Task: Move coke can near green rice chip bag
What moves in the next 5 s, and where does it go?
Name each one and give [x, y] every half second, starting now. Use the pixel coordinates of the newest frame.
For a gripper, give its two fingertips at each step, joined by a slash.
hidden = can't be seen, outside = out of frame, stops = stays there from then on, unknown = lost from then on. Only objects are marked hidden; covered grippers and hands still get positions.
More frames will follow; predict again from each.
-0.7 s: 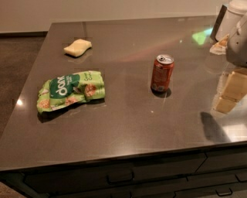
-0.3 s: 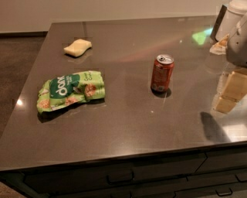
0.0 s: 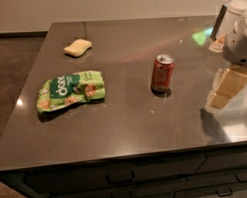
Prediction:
red coke can: [162, 73] [162, 73] [162, 73] [162, 73] [162, 73] [162, 74] [159, 73] [149, 75] [137, 78] [127, 81] [122, 83]
robot gripper with beige fingers: [209, 109]/[210, 48] [192, 95]/[205, 43] [179, 88]/[197, 43] [168, 83]/[188, 46] [159, 81]/[179, 50] [154, 79]/[166, 60] [152, 75]/[157, 65] [142, 78]/[147, 67] [131, 81]/[136, 70] [121, 84]/[126, 72] [116, 87]/[122, 75]

